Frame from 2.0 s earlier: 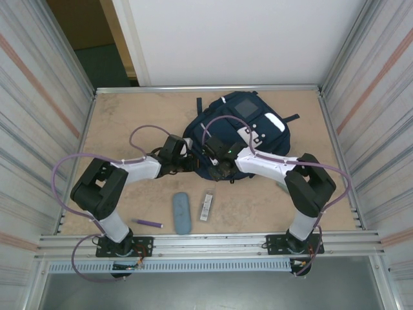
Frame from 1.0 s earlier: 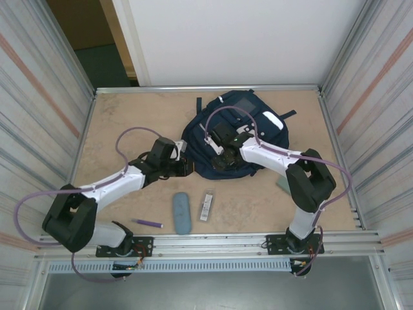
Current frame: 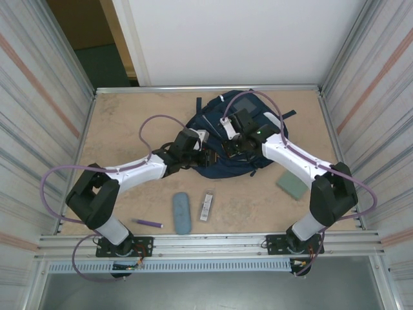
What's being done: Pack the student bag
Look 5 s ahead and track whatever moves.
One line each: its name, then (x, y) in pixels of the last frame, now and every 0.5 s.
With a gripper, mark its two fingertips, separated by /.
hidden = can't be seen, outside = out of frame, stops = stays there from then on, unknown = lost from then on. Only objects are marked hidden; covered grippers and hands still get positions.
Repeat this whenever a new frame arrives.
navy blue backpack: (236, 134) (234, 135) (231, 135) (229, 134) (230, 135) (229, 136) (229, 136) (227, 136) (226, 138) (227, 140) (226, 142)
robot's left gripper: (204, 153)/(210, 154) (212, 155)/(218, 158) (208, 159)/(215, 161) (204, 155)/(207, 156) (192, 149)/(192, 149) (201, 160)/(209, 161) (200, 155)/(210, 156) (201, 152)/(205, 154) (191, 150)/(192, 151) (186, 149)/(187, 149) (188, 151)/(188, 151)
robot's right gripper: (226, 143)/(226, 143) (224, 144)/(224, 144) (220, 145)/(220, 145) (217, 142)/(218, 142) (219, 145)/(219, 144) (218, 146)/(218, 146) (218, 144)/(218, 144) (217, 144)/(217, 144) (215, 146)/(215, 146) (214, 149)/(214, 149) (215, 151)/(215, 151)

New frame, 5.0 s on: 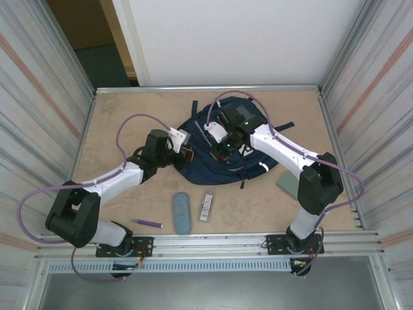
navy blue backpack: (226, 142) (226, 141) (233, 140) (236, 140) (232, 138) (220, 137) (220, 140) (216, 139) (211, 136) stops
robot's left gripper: (187, 151)/(188, 151) (199, 161)/(200, 161) (216, 164)/(217, 164) (228, 167)/(229, 167) (220, 166)/(221, 167) (194, 161)/(194, 162) (223, 166)/(223, 166) (220, 167)/(220, 168) (196, 159)/(196, 159) (215, 158)/(215, 158) (224, 158)/(224, 158)
robot's right gripper: (215, 151)/(215, 151) (214, 149)/(218, 143) (251, 149)/(265, 154) (238, 157)/(243, 168) (238, 162)/(238, 162) (236, 152)/(240, 157) (232, 156)/(238, 166) (233, 161)/(234, 162) (235, 153)/(236, 153) (239, 135)/(248, 144) (238, 147)/(246, 159)

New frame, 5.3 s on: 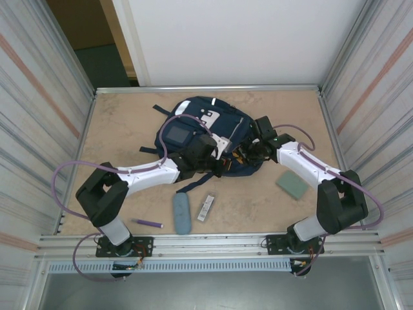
navy blue backpack: (208, 136) (207, 136) (205, 137) (205, 138) (205, 137) (204, 136) (203, 136) (199, 137) (194, 136) (192, 134) (190, 132)
robot's left gripper: (224, 159)/(225, 159) (189, 154)/(189, 154) (172, 151)/(179, 152) (185, 137)/(205, 148) (206, 130)/(222, 143) (222, 139)/(232, 149) (222, 141)/(222, 141) (192, 107)/(192, 107) (194, 123)/(194, 123) (193, 130)/(193, 130) (192, 129)/(192, 129)
robot's right gripper: (235, 152)/(237, 155) (236, 151)/(237, 152) (222, 155)/(226, 159) (252, 139)/(268, 148) (270, 150)/(293, 157) (267, 159)/(289, 166) (263, 160)/(285, 167) (259, 169)/(277, 179) (206, 192)/(225, 188) (176, 212)/(196, 200) (173, 215)/(189, 205)

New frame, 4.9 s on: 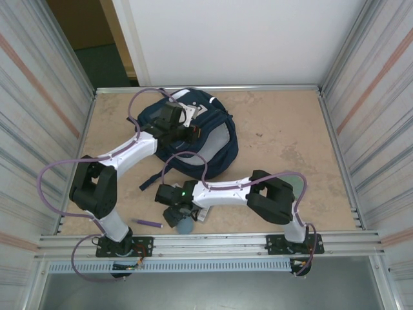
navy blue backpack: (190, 132) (190, 132) (193, 136) (196, 139) (195, 139) (193, 138) (192, 138) (191, 138) (190, 137) (186, 135) (183, 134)
blue-grey glasses case: (183, 214) (192, 209) hidden hidden hidden hidden hidden hidden hidden hidden hidden
robot's left gripper: (192, 129)/(192, 129) (190, 127)/(190, 127) (187, 117)/(187, 117) (191, 115)/(191, 115) (192, 114)/(192, 114) (192, 113)/(192, 113) (192, 113)/(192, 113) (191, 113)/(191, 113) (186, 115)/(186, 115) (199, 132)/(200, 133) (205, 135)/(216, 146)
robot's right gripper: (171, 217)/(190, 204) (179, 209)/(192, 202) (210, 147)/(222, 154) (202, 127)/(208, 138) (189, 117)/(195, 129) (191, 123)/(196, 131) (181, 122)/(183, 125) (173, 119)/(174, 121) (205, 123)/(206, 127) (261, 133)/(272, 143) (285, 180)/(296, 192)

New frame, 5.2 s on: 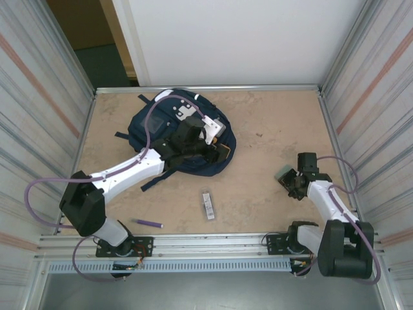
navy blue backpack: (182, 133) (182, 133) (181, 133) (181, 132) (181, 132) (181, 132) (182, 133) (182, 133) (183, 133) (183, 132) (200, 143)
green wallet: (290, 179) (281, 174) (271, 170) (259, 168) (252, 169) (251, 169) (253, 168) (257, 167) (261, 166) (256, 169) (239, 157)
robot's left gripper: (211, 137)/(222, 147) (213, 151)/(224, 159) (222, 158)/(232, 163) (236, 169)/(246, 174) (231, 166)/(240, 170) (237, 171)/(242, 174) (233, 171)/(240, 173) (226, 151)/(233, 156) (198, 138)/(208, 145) (204, 139)/(204, 140) (198, 114)/(198, 114)
robot's right gripper: (285, 180)/(291, 186) (259, 171)/(264, 174) (271, 153)/(280, 160) (271, 161)/(278, 166) (258, 164)/(266, 169) (252, 166)/(259, 172) (248, 167)/(250, 169) (260, 164)/(263, 165) (264, 165)/(266, 167) (257, 169)/(259, 171) (239, 156)/(241, 158)

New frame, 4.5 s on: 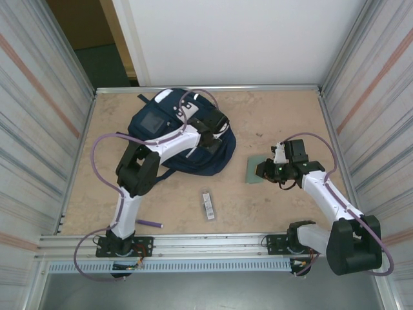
navy blue backpack: (183, 132) (200, 143) (209, 147) (208, 145) (205, 143) (204, 143) (201, 142) stops
green wallet: (256, 169) (239, 157) (211, 139) hidden hidden (207, 134) hidden hidden hidden hidden hidden
robot's left gripper: (204, 139)/(204, 140) (198, 113)/(198, 114) (205, 113)/(205, 113) (208, 114)/(209, 114) (200, 110)/(201, 110) (193, 111)/(194, 111) (199, 114)/(200, 114) (200, 115)/(200, 115) (197, 118)/(197, 118) (199, 134)/(209, 139) (149, 148)/(163, 146)
robot's right gripper: (257, 169)/(259, 171) (239, 156)/(241, 157) (214, 137)/(215, 139) (200, 125)/(202, 129) (198, 121)/(200, 130) (211, 127)/(215, 135) (207, 128)/(210, 132) (191, 128)/(192, 130) (212, 126)/(215, 132) (254, 124)/(263, 130) (220, 156)/(232, 155)

